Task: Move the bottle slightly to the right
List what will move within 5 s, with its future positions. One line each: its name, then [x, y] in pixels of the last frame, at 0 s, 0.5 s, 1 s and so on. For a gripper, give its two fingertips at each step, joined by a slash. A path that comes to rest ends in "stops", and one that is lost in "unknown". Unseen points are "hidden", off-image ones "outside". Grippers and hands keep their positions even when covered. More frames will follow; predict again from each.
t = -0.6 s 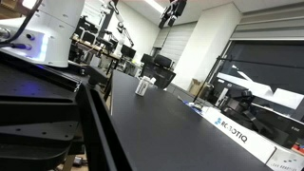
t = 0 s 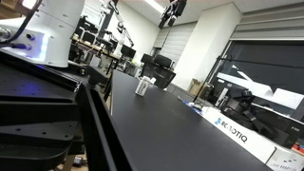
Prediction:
small white bottle: [143, 86] [143, 86] [143, 86] [143, 86] [143, 86] [143, 86] [143, 86] [143, 86] [143, 86] [145, 84] [148, 81]
gripper: [170, 26]/[161, 28] [174, 36]/[165, 37] [172, 59]/[168, 60] [159, 67]/[161, 69] [154, 72]/[156, 73] [154, 72]/[156, 74] [151, 76]/[154, 77] [150, 80]/[153, 80] [147, 82]/[150, 82] [146, 84]/[148, 84] [152, 79]/[154, 79]

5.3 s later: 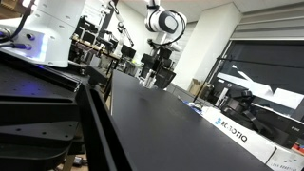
small white bottle: [150, 79] [150, 79] [157, 82] [180, 87] [185, 93] [182, 99] [180, 100] [179, 100] [177, 101] [175, 104] [172, 107]
gripper: [153, 77]/[154, 77] [152, 77]/[154, 77] [159, 80]/[161, 80] [183, 83]/[188, 84] [187, 88]/[195, 91] [181, 95]/[192, 97] [177, 96]/[188, 99] [175, 95]/[186, 99] [175, 97]/[186, 101] [171, 102]/[182, 107] [169, 105]/[180, 109]

